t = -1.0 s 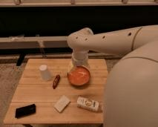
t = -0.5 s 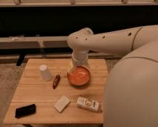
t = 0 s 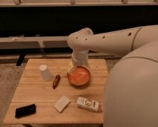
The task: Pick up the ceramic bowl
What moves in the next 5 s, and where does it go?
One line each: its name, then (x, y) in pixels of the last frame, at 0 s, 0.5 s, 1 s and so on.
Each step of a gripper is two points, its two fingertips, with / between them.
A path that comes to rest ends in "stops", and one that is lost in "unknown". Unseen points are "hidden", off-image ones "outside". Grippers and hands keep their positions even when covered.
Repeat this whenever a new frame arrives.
robot's right gripper: (70, 74)/(86, 68) (70, 74)/(86, 68) (71, 74)/(88, 69) (75, 73)/(90, 69) (77, 73)/(93, 71) (80, 74)/(95, 73) (81, 75)/(96, 74) (82, 76)/(96, 76) (82, 77)/(96, 77) (85, 78)/(92, 78) (87, 75)/(89, 75)

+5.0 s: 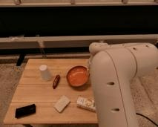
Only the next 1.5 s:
orange ceramic bowl: (78, 77) (79, 76) (77, 74) (74, 72)
robot's right gripper: (87, 75)/(89, 75) (86, 72)/(89, 73) (85, 70)/(88, 70) (83, 68)/(85, 69)

